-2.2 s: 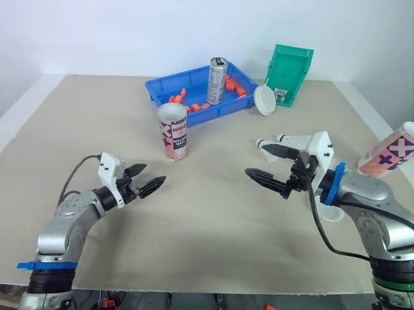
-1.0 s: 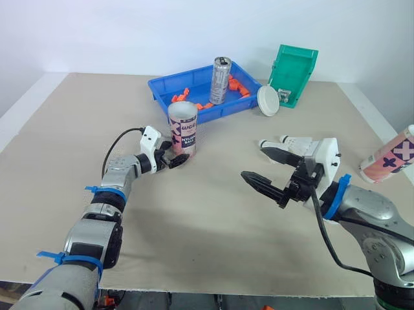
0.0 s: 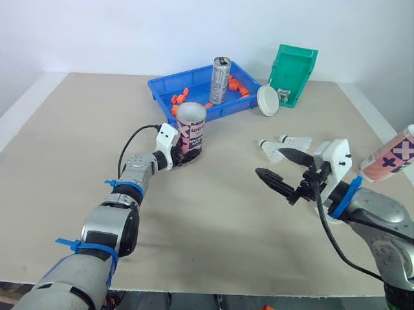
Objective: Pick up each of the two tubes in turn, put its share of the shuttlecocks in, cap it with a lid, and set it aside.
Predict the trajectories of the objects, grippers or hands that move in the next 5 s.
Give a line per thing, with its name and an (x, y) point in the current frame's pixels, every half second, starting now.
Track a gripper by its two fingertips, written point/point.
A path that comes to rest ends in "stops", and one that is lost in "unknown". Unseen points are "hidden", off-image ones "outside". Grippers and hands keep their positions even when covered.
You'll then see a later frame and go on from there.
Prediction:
pink shuttlecock tube: (191, 131) (181, 151) (173, 168) (172, 172) (170, 169) (172, 170) stops
white shuttlecock: (274, 150) (274, 150) (273, 149) (261, 141) (223, 135) (201, 149) (179, 162) stops
white shuttlecock: hidden hidden (320, 166) (320, 166) hidden hidden (320, 166) (320, 166) (320, 166) (319, 159) (253, 145)
left gripper: (190, 140)/(202, 150) (180, 156)/(186, 172) (171, 170)/(173, 191) (169, 174)/(171, 196) (168, 174)/(170, 196) (170, 174)/(172, 196) stops
right gripper: (278, 149)/(255, 170) (274, 149)/(254, 163) (270, 148)/(254, 155) (257, 144)/(253, 146) (233, 140)/(226, 147) (248, 136)/(239, 151) (263, 131)/(252, 156) (334, 161)/(315, 173) (328, 171)/(313, 177) (320, 164)/(313, 167) (261, 152)/(255, 157)

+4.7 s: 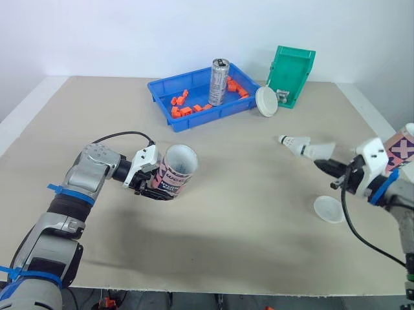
white shuttlecock: (317, 152) (210, 140) (182, 161) (182, 161) (181, 161) (181, 161) (181, 161) (181, 161) (181, 161) (181, 161) hidden
white shuttlecock: (296, 144) hidden hidden hidden (296, 144) (296, 143) (298, 135) (278, 135) (227, 145) (192, 155) (186, 160)
right gripper: (320, 160)/(314, 161) (221, 147)/(216, 154) (196, 153)/(199, 174) (252, 137)/(246, 156) (317, 150)/(301, 159) (303, 151)/(290, 158) (299, 143)/(291, 147) (279, 141)/(275, 144) (236, 149)/(233, 153) (202, 152)/(208, 170) (190, 150)/(200, 173)

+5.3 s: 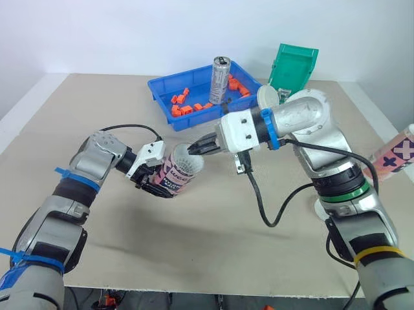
pink shuttlecock tube: (179, 170) (179, 169) (180, 169) (181, 168) (190, 168) (213, 170) (224, 177) stops
white shuttlecock: (186, 161) (187, 160) (188, 159) (189, 158) (196, 157) (216, 159) (227, 166) (227, 168) (228, 168) hidden hidden
translucent white plastic lid: (332, 211) hidden hidden hidden (332, 211) (332, 209) (329, 207) (324, 205) (285, 169) (247, 155) (233, 158)
left gripper: (175, 174)/(173, 196) (175, 174)/(174, 196) (176, 173)/(175, 196) (178, 173)/(177, 195) (188, 173)/(189, 195) (215, 177)/(218, 198) (228, 183)/(231, 204) (227, 184)/(230, 206) (227, 185)/(229, 207) stops
right gripper: (188, 149)/(189, 153) (186, 152)/(188, 156) (185, 155)/(187, 159) (190, 160)/(192, 163) (227, 154)/(231, 168) (299, 159)/(303, 183) (325, 180)/(327, 200) (319, 187)/(319, 197) (278, 151)/(278, 155) (235, 137)/(237, 141) (220, 140)/(222, 145)

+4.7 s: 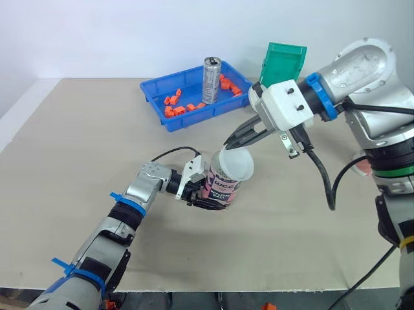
pink shuttlecock tube: (224, 179) (224, 179) (224, 179) (225, 179) (225, 179) (223, 179) (222, 179) (221, 179) (220, 179) (219, 180) (211, 176)
translucent white plastic lid: (237, 162) (232, 157) (231, 160) (232, 163) (233, 165) (230, 165) (228, 165) (227, 164) (225, 164) (223, 163) (211, 158)
left gripper: (225, 185)/(226, 207) (225, 185)/(226, 207) (225, 185)/(226, 207) (225, 185)/(226, 207) (225, 185)/(226, 207) (224, 185)/(224, 207) (223, 185)/(223, 206) (222, 185)/(223, 206) (222, 185)/(222, 207) (221, 185)/(222, 207) (213, 176)/(215, 203)
right gripper: (224, 145)/(226, 149) (218, 140)/(221, 144) (217, 143)/(220, 148) (219, 146)/(222, 151) (220, 147)/(223, 154) (212, 140)/(222, 158) (205, 134)/(221, 161) (219, 130)/(232, 162) (232, 125)/(243, 162) (252, 134)/(257, 170) (246, 161)/(244, 195)

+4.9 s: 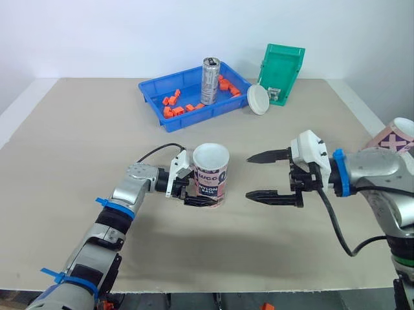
pink shuttlecock tube: (210, 175) (212, 181) (214, 181) (216, 181) (210, 181) (215, 180) (237, 158) (317, 139) (337, 143) (338, 147) (338, 147)
translucent white plastic lid: (211, 156) (213, 163) (216, 163) (219, 163) (211, 165) (218, 163) (242, 140) (329, 118) (353, 123) (358, 128) (358, 128)
left gripper: (215, 175)/(218, 202) (204, 179)/(201, 207) (193, 170)/(193, 201) (181, 161)/(185, 194) (180, 154)/(185, 187) (181, 152)/(186, 185) (190, 133)/(197, 164) (212, 123)/(220, 150) (223, 124)/(232, 149) (222, 125)/(231, 150) (196, 143)/(205, 165)
right gripper: (246, 160)/(245, 195) (242, 162)/(239, 196) (233, 165)/(229, 198) (223, 169)/(219, 200) (216, 170)/(212, 201) (213, 172)/(204, 199) (233, 158)/(223, 173) (311, 136)/(298, 146) (331, 138)/(317, 148) (334, 168)/(309, 176) (328, 182)/(305, 192)

